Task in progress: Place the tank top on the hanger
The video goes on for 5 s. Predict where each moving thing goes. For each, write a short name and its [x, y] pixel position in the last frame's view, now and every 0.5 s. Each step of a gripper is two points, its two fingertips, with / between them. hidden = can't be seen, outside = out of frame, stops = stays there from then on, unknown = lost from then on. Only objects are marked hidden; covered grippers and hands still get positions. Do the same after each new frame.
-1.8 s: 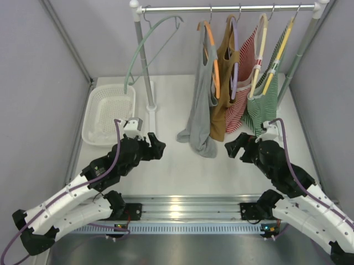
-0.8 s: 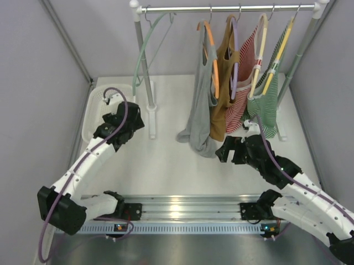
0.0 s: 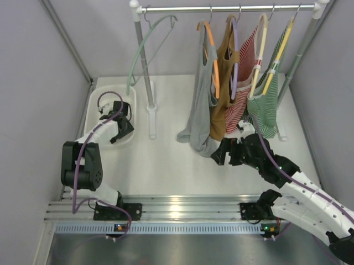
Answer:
white tank top: [111, 124] [112, 127] [113, 123] [131, 131] [165, 150] [179, 162] [174, 167] [169, 169] [169, 169] [169, 169] [172, 167]
robot's left gripper: [114, 140]/[126, 133] [115, 129]/[115, 129] [100, 109]/[100, 109] [127, 121]/[127, 121] [156, 146]/[156, 146] [171, 153]/[171, 153] [156, 174]/[161, 173] [145, 170]/[153, 167] [145, 172]/[155, 170] [147, 174]/[155, 172] [152, 169]/[152, 169]
robot's right gripper: [212, 155]/[229, 153] [211, 156]/[228, 153] [210, 156]/[226, 152] [208, 154]/[224, 150] [207, 154]/[223, 151] [207, 155]/[223, 154] [199, 166]/[215, 165] [182, 156]/[193, 156] [189, 158]/[197, 158] [192, 155]/[192, 155] [198, 146]/[199, 146]

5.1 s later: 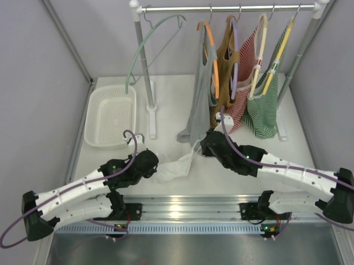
white tank top: [173, 166] [173, 151] [184, 134] [192, 135] [188, 157] [183, 159] [180, 162] stops
robot's left gripper: [152, 164]/[152, 164] [150, 148]/[150, 148] [155, 120]/[155, 120] [162, 143]/[162, 143] [156, 160]/[156, 160] [152, 145]/[152, 145] [150, 146]/[155, 144] [149, 147]/[158, 147] [126, 82]/[139, 82] [126, 48]/[146, 47] [135, 49]/[153, 53]
robot's right gripper: [201, 142]/[202, 142] [210, 120]/[210, 120] [220, 81]/[220, 81] [209, 112]/[209, 112] [176, 172]/[176, 172] [153, 176]/[154, 175] [151, 181]/[159, 175] [168, 173]/[177, 167] [182, 166]/[192, 161] [190, 168]/[200, 164] [193, 171]/[202, 167]

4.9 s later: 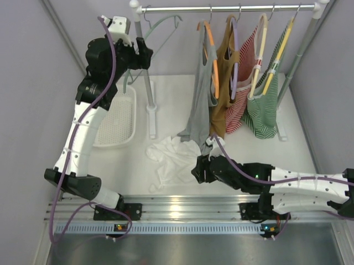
pale green hanger: [152, 49] [152, 50] [149, 50] [150, 47] [154, 50] [155, 61] [154, 93] [159, 126] [165, 145] [164, 154] [164, 156]
robot's left gripper: [133, 48]/[151, 51] [143, 54]/[150, 56] [145, 55]/[147, 55] [147, 51]/[149, 51] [149, 54]/[152, 54] [147, 65]/[149, 65] [145, 84]/[147, 85] [150, 132]/[151, 132] [154, 147]/[156, 148] [157, 157]/[159, 158] [158, 157]/[160, 159]
robot's right gripper: [192, 170]/[202, 166] [194, 171]/[203, 167] [195, 172]/[204, 168] [195, 172]/[204, 168] [196, 171]/[205, 168] [199, 171]/[209, 167] [205, 169]/[215, 166] [219, 170]/[225, 170] [211, 169]/[217, 169] stops

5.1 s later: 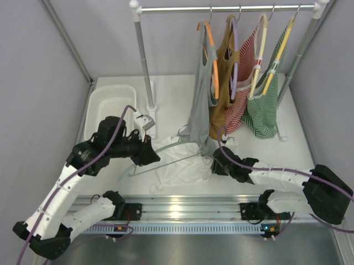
pale green hanger: [164, 156] [164, 156] [164, 156] [165, 157] [166, 160] [172, 166] [176, 166] [184, 165] [194, 164] [200, 166] [202, 168]
robot's left gripper: [158, 157]/[160, 159] [158, 157]/[160, 159] [159, 157]/[160, 159] [158, 159]/[160, 160] [160, 162]/[161, 163] [163, 166]/[164, 167] [167, 166]/[168, 167] [176, 166]/[177, 167] [188, 165]/[189, 165] [191, 166]/[192, 167] [192, 169]/[193, 170]
robot's right gripper: [212, 167]/[218, 167] [214, 169]/[220, 169] [208, 172]/[214, 173] [211, 174]/[214, 174] [216, 175]/[217, 175] [221, 172]/[221, 172] [219, 167]/[220, 167] [219, 163]/[219, 163] [215, 160]/[215, 160] [211, 164]/[216, 163] [208, 155]/[220, 152]

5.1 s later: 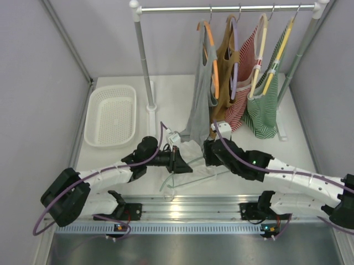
pale green hanger: [202, 168] [203, 170] [204, 170] [208, 170] [212, 171] [214, 170] [215, 169] [216, 167] [216, 166] [215, 163] [214, 163]
robot's left gripper: [192, 170]/[193, 171] [193, 171]/[193, 172] [191, 168]/[194, 171] [178, 148]/[186, 151] [166, 166]/[169, 166] [164, 184]/[169, 184] [167, 193]/[173, 195] [169, 193]/[176, 196] [173, 192]/[173, 192] [169, 180]/[169, 180] [163, 173]/[163, 173]
robot's right gripper: [204, 154]/[216, 151] [203, 150]/[207, 149] [208, 151]/[208, 151] [210, 151]/[211, 151] [214, 152]/[214, 151] [217, 150]/[217, 150] [217, 147]/[218, 147] [217, 147]/[217, 147] [217, 147]/[217, 147] [217, 143]/[218, 143] [217, 143]/[217, 143]

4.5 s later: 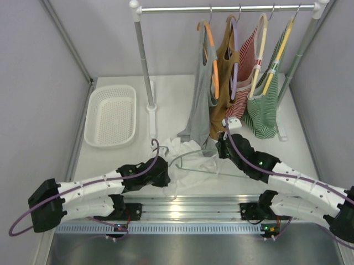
white tank top: [185, 165] [185, 165] [185, 164] [184, 163] [184, 162] [183, 161] [185, 157] [190, 154] [196, 153] [198, 154] [192, 160]
pale green hanger: [215, 163] [214, 163] [211, 164] [206, 166] [201, 168] [197, 167] [193, 157] [191, 144] [192, 131] [191, 124] [188, 134]
robot's left gripper: [169, 180]/[169, 180] [163, 173]/[163, 173] [165, 167]/[165, 167] [166, 162]/[166, 162] [171, 149]/[171, 149] [173, 140]/[173, 140] [177, 131]/[177, 131] [175, 120]/[180, 120] [162, 93]/[173, 97] [156, 94]/[166, 106] [168, 111]/[173, 125]
robot's right gripper: [217, 143]/[218, 143] [217, 143]/[217, 143] [214, 145]/[214, 145] [212, 147]/[212, 146] [200, 150]/[201, 150] [197, 152]/[198, 151] [193, 140]/[193, 140] [191, 127]/[192, 126] [198, 109]/[199, 108] [194, 101]/[195, 101] [188, 112]/[189, 111]

